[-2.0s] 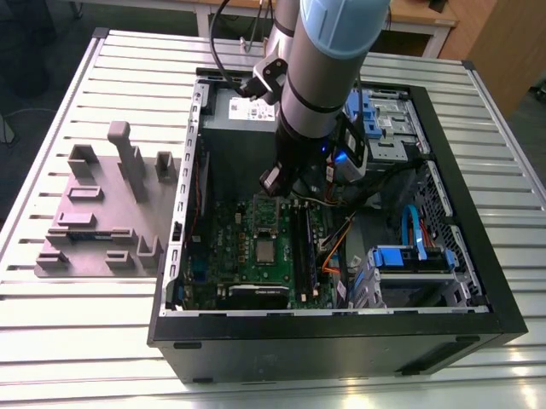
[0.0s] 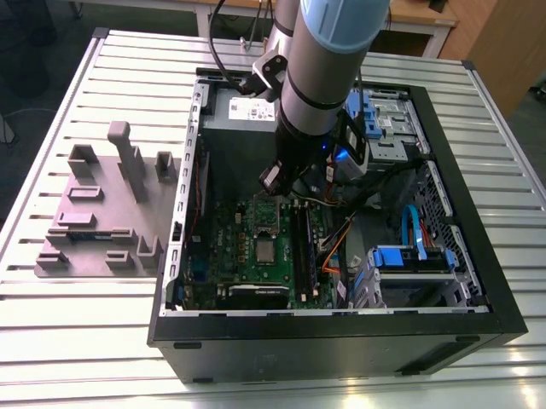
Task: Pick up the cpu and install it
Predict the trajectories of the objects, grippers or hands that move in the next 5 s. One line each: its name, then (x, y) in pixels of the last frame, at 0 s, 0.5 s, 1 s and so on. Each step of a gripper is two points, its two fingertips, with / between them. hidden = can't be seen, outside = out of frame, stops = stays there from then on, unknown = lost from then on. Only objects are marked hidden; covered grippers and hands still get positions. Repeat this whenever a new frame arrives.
black robot gripper: (268, 193)/(273, 191) (268, 196)/(273, 193) (267, 198)/(272, 196) (267, 201)/(272, 198) (267, 202)/(272, 200) (267, 204)/(272, 202) (267, 206)/(273, 204) (268, 208)/(273, 206) (268, 210)/(273, 207) (268, 212)/(273, 209) (268, 214)/(273, 212)

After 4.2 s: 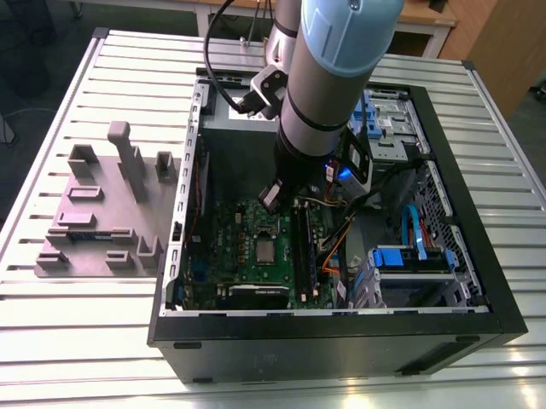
metal CPU socket cover: (265, 222) (265, 223) (265, 224) (265, 225) (265, 228) (265, 247) (265, 253) stops
black robot gripper: (268, 210)/(273, 208) (268, 213)/(273, 210) (268, 215)/(273, 212) (268, 217)/(273, 214) (269, 220)/(274, 217) (269, 223)/(274, 220) (269, 225)/(274, 222) (269, 226)/(274, 223) (268, 227)/(273, 225) (266, 229)/(271, 226) (260, 231)/(265, 228)

